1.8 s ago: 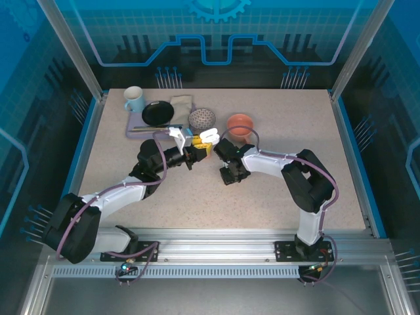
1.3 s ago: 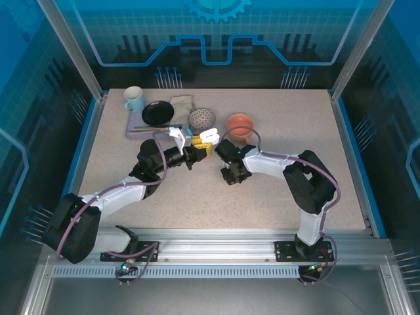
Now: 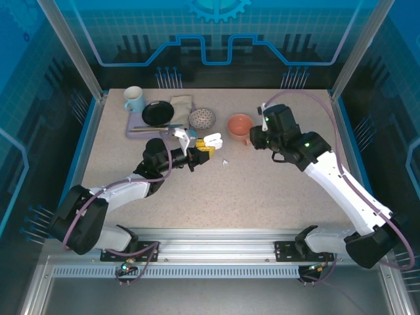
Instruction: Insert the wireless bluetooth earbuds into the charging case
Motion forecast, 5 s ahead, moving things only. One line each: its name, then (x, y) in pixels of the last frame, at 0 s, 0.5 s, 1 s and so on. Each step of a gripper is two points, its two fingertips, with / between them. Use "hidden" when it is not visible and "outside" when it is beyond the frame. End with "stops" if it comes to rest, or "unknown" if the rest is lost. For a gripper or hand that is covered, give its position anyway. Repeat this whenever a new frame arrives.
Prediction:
white earbud charging case: (213, 141) (224, 140) stops
robot's left gripper: (212, 144)/(214, 148) (222, 143)/(224, 147) stops
robot's right gripper: (254, 133)/(260, 132) (237, 123)/(243, 121) (230, 130)/(235, 128) (230, 132)/(235, 130) (226, 135)/(230, 133) (229, 133)/(233, 131) (235, 130)/(239, 129) (233, 132)/(237, 130) (230, 134)/(233, 133) (227, 138)/(232, 135) (224, 138)/(236, 130)

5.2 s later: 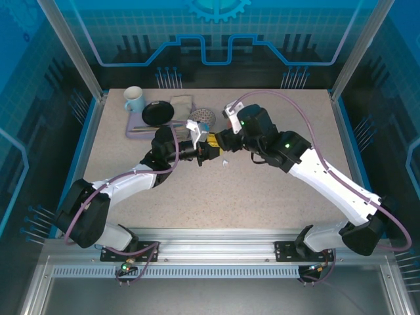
robot's right gripper: (220, 134)/(235, 126) (236, 129)/(246, 126) (238, 138)/(243, 137) (234, 138)/(239, 137) (233, 133)/(237, 132) (231, 137)/(234, 136) (234, 132)/(239, 131) (224, 138)/(232, 134) (234, 135)/(240, 132) (233, 135)/(240, 132) (228, 133)/(234, 131)

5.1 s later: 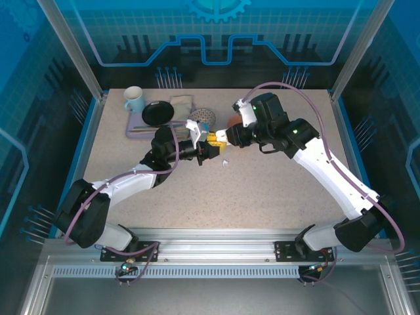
robot's right gripper: (229, 134)/(234, 132) (226, 134)/(238, 130) (224, 135)/(236, 130) (233, 131)/(245, 128) (228, 134)/(240, 130) (225, 132)/(237, 128) (224, 134)/(235, 130) (231, 133)/(243, 129) stops

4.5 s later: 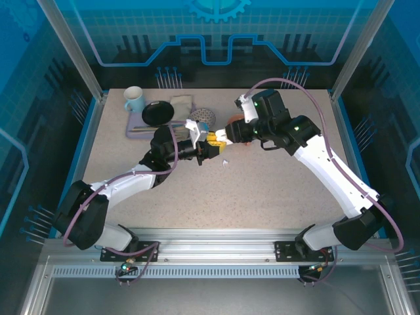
white earbud charging case: (224, 136) (224, 136) (224, 136) (222, 131) (215, 127) (210, 122) stops
white earbud: hidden hidden (227, 133) (224, 127) (218, 123) (213, 119) stops
robot's left gripper: (223, 139)/(225, 143) (224, 139)/(225, 143) (224, 139)/(225, 143) (221, 136)/(223, 140) (212, 130)/(215, 135) (208, 125)/(211, 129) stops
robot's right gripper: (229, 131)/(240, 127) (229, 133)/(240, 130) (231, 135)/(242, 130) (248, 142)/(260, 141) (239, 162)/(251, 166) (223, 160)/(233, 164) (222, 160)/(232, 164) (223, 161)/(231, 164) (223, 162)/(231, 164) (226, 163)/(231, 164) (230, 162)/(235, 163)

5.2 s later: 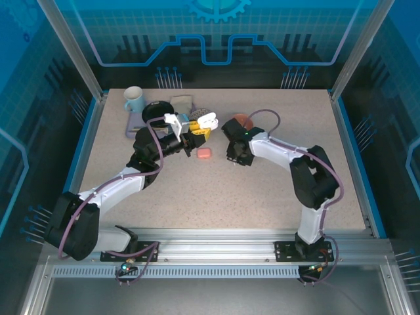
white earbud charging case: (208, 121) (216, 128) (224, 134) (227, 131) (228, 127) (228, 127) (228, 127) hidden hidden hidden hidden
white earbud: (211, 117) (219, 124) (227, 131) hidden hidden hidden hidden hidden hidden hidden hidden
white earbud: (234, 162) hidden hidden hidden hidden hidden (223, 127) hidden hidden hidden hidden
robot's left gripper: (206, 125)/(209, 129) (209, 131)/(211, 135) (222, 140)/(224, 144) (227, 134)/(229, 138) stops
robot's right gripper: (235, 158)/(239, 160) (251, 140)/(255, 142) (249, 113)/(254, 114) (230, 120)/(233, 120) (225, 120)/(228, 120) (226, 122)/(228, 121) (226, 123)/(228, 123) (228, 124)/(233, 123) (226, 102)/(244, 102) (220, 124)/(241, 122) (226, 125)/(247, 124)

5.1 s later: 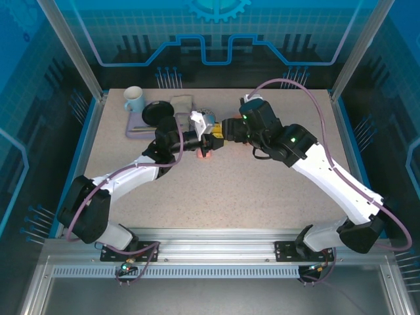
robot's right gripper: (228, 125)/(249, 124) (235, 127)/(255, 127) (229, 129)/(247, 128) (232, 126)/(251, 125) (229, 128)/(246, 128) (227, 128)/(244, 128) (233, 129)/(249, 130) (227, 129)/(243, 130) (227, 126)/(243, 126) (229, 124)/(244, 124) (224, 127)/(239, 128)

